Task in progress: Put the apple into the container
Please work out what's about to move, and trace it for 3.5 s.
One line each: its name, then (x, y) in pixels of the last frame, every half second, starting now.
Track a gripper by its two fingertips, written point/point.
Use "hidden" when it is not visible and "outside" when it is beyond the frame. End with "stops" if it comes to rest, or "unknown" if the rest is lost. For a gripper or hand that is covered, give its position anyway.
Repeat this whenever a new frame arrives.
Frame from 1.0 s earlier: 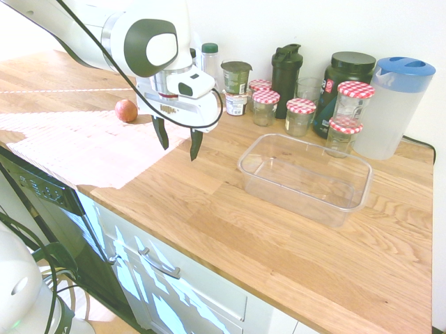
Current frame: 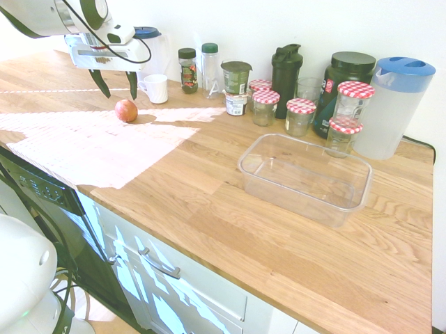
red apple: (126, 111) (126, 111) (125, 111) (129, 92) (187, 72) (261, 112) (295, 148) (293, 166)
gripper: (135, 97)/(111, 95) (137, 108)/(113, 108) (136, 113)/(114, 115) (136, 110)/(117, 111) (191, 70)/(173, 66) (273, 119)/(251, 110) (314, 158)/(290, 145) (302, 181)/(281, 168)

